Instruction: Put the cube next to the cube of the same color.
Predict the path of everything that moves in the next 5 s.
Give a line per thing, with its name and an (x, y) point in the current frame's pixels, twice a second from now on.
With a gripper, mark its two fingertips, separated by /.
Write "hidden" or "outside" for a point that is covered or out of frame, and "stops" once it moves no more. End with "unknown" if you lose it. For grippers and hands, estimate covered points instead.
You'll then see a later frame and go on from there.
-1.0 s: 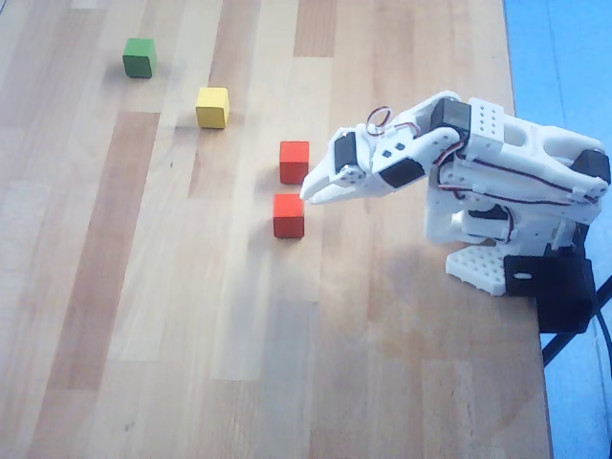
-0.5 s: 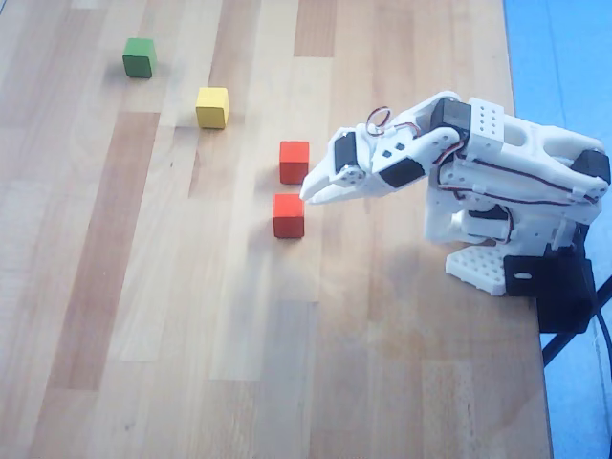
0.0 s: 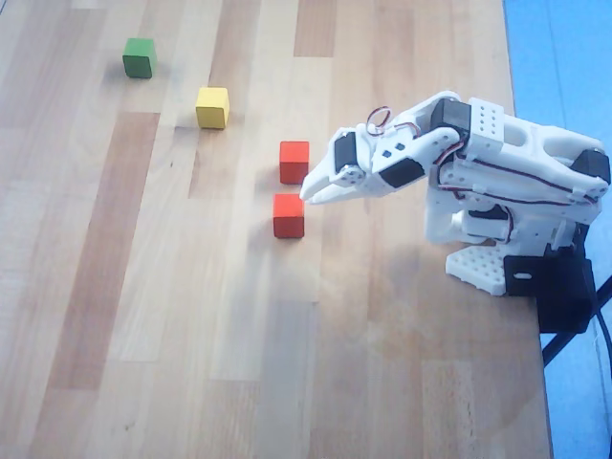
red cube: (289, 215) (289, 215) (289, 215) (289, 215) (289, 215) (289, 215) (289, 215) (296, 214) (298, 197) (290, 123) (300, 103)
white robot gripper: (302, 198)/(311, 202) (302, 198)/(311, 202) (302, 198)/(311, 202) (307, 192)/(315, 196) (304, 176)/(317, 176) (269, 190)/(327, 185) (246, 203)/(315, 200) (271, 219)/(317, 214) (278, 207)/(317, 202) (268, 132)/(308, 129) (281, 111)/(318, 111)

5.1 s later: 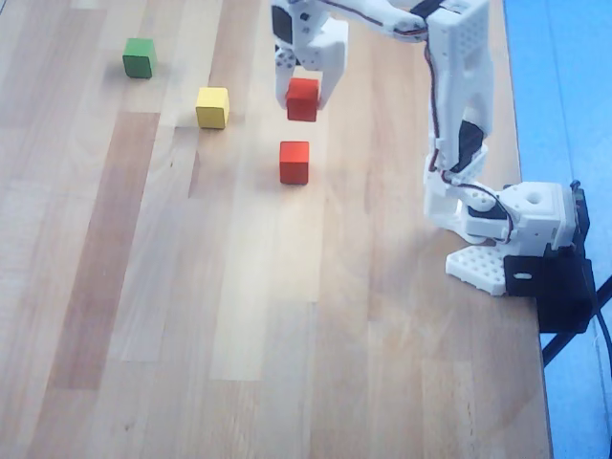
red cube: (302, 99) (307, 132) (303, 133) stops
white robot gripper: (284, 107)/(320, 107) (289, 139)/(324, 140) (279, 134)/(321, 137) (255, 110)/(317, 114) (253, 73)/(309, 83) (278, 113)/(293, 121) (300, 178)/(308, 183) (324, 196)/(331, 201) stops

